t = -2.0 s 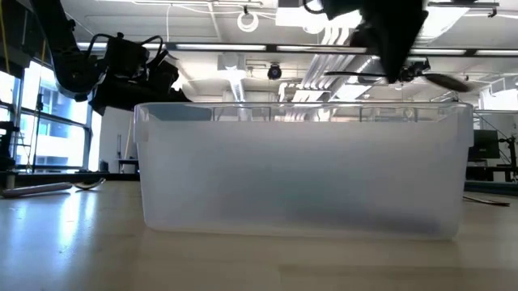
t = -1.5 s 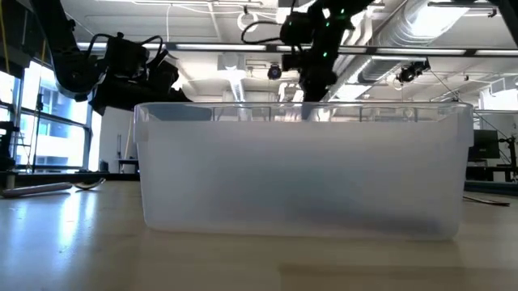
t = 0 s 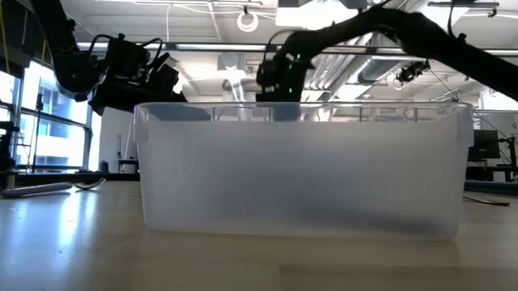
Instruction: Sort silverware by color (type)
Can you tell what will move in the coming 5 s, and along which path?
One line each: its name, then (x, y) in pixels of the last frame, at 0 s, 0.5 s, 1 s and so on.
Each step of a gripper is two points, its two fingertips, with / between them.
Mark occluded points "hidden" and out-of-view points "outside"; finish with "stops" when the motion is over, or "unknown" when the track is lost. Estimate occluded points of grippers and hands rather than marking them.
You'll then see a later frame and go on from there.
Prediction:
robot's left gripper: (212, 118)/(212, 118) (210, 116)/(210, 116) (202, 131)/(202, 131) (116, 124)/(116, 124) outside outside outside outside outside outside outside
robot's right gripper: (278, 143)/(278, 143) (246, 110)/(246, 110) (295, 98)/(295, 98) (331, 89)/(331, 89) (331, 81)/(331, 81) (334, 72)/(334, 72) (336, 74)/(336, 74) (336, 74)/(336, 74) (336, 76)/(336, 76) stops

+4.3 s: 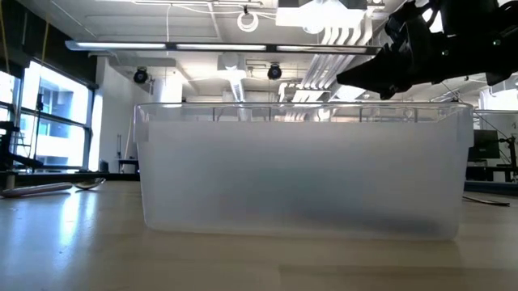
translucent plastic bin: (303, 169) (303, 169) (303, 169) (303, 169) (303, 169) (297, 169) (278, 168) stops
metal utensil with thick handle: hidden hidden hidden (44, 96) (228, 43) (293, 87) (279, 134) hidden hidden hidden hidden
robot's left gripper: outside outside outside outside (253, 30)/(253, 27) (289, 96)/(289, 93) (262, 157)/(260, 155) (272, 108)/(266, 102) (250, 62)/(250, 61) (227, 104)/(227, 104) (215, 104)/(215, 104)
robot's right gripper: (337, 78)/(337, 78) (337, 79)/(337, 79) (337, 79)/(337, 79) (337, 79)/(337, 79) (338, 83)/(338, 83) (338, 86)/(338, 86) (338, 87)/(338, 87) (339, 92)/(339, 92) (343, 108)/(343, 108) (354, 138)/(356, 141) (407, 151)/(421, 154)

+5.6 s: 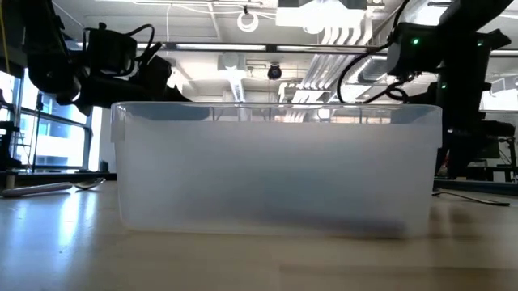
robot's left gripper: (211, 113)/(211, 113) (210, 113)/(210, 113) (208, 114)/(208, 114) (206, 114)/(206, 114) (204, 116)/(204, 116) (202, 117)/(202, 117) (203, 117)/(203, 117) (211, 127)/(211, 127) (175, 148)/(180, 149) (152, 165)/(163, 165) (156, 180)/(161, 180)
robot's right gripper: (431, 179)/(449, 181) (440, 203)/(447, 203) (383, 156)/(384, 156) (295, 118)/(295, 118) (271, 149)/(271, 149) (271, 164)/(271, 164) (265, 142)/(265, 142) (278, 122)/(278, 122) (337, 96)/(337, 96) (351, 106)/(351, 106) (350, 105)/(350, 105)

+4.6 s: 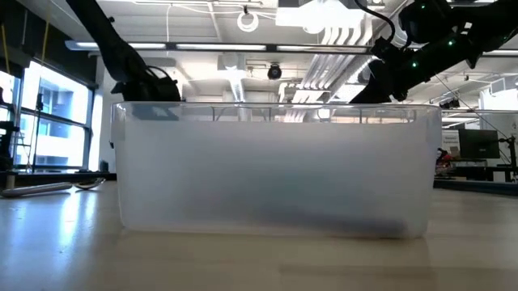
metal fork with grey handle: hidden hidden hidden (216, 107) (278, 107) hidden hidden hidden hidden hidden hidden
robot's left gripper: (153, 171)/(164, 171) (157, 181)/(160, 181) (161, 167)/(161, 167) (228, 97)/(228, 97) (290, 108)/(290, 108) (305, 137)/(305, 137) (301, 161)/(301, 161) (307, 156)/(308, 155) (317, 111)/(317, 110) (259, 88)/(259, 88) (236, 109)/(236, 109)
robot's right gripper: (350, 105)/(350, 105) (350, 105)/(350, 105) (350, 105)/(350, 105) (350, 105)/(350, 105) (363, 112)/(363, 112) (369, 108)/(369, 108) (370, 110)/(370, 110) (372, 114)/(372, 114) (375, 120)/(376, 120) (375, 140)/(385, 142) (384, 176)/(396, 176)

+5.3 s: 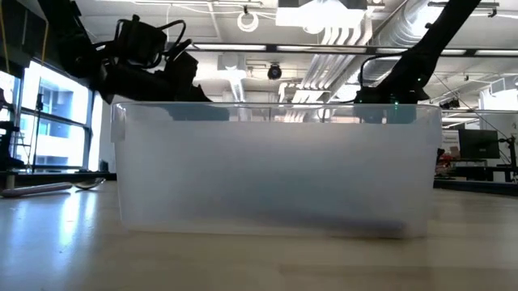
metal spoon with grey handle: hidden hidden hidden hidden (296, 86) (256, 111) hidden hidden hidden hidden hidden
robot's left gripper: (231, 115)/(231, 115) (228, 116)/(228, 116) (229, 114)/(229, 114) (231, 107)/(231, 107) (233, 105)/(233, 105) (233, 104)/(233, 104) (232, 110)/(232, 110) (231, 105)/(231, 105) (230, 122)/(230, 122) (142, 127)/(142, 127) outside
robot's right gripper: (384, 185)/(397, 184) (388, 190)/(390, 189) (372, 174)/(373, 174) (344, 110)/(344, 110) (257, 63)/(257, 64) (241, 149)/(241, 150) (246, 123)/(252, 129) (306, 98)/(306, 98) (336, 112)/(336, 112) (365, 120)/(365, 120) (360, 102)/(360, 102)

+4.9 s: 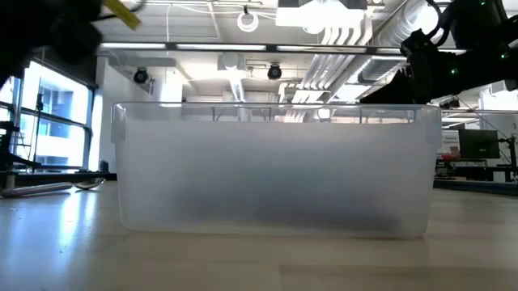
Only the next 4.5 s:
robot's left gripper: outside outside outside outside (73, 175)/(73, 175) (179, 143)/(179, 143) (247, 124)/(247, 124) (293, 131)/(293, 131) (282, 155)/(282, 155) (280, 147)/(281, 148)
robot's right gripper: (360, 102)/(360, 102) (358, 93)/(358, 93) (358, 92)/(358, 92) (358, 93)/(358, 93) (357, 90)/(357, 90) (357, 94)/(357, 94) (357, 95)/(357, 95) (357, 97)/(357, 97) (357, 99)/(357, 99) (359, 107)/(359, 107)

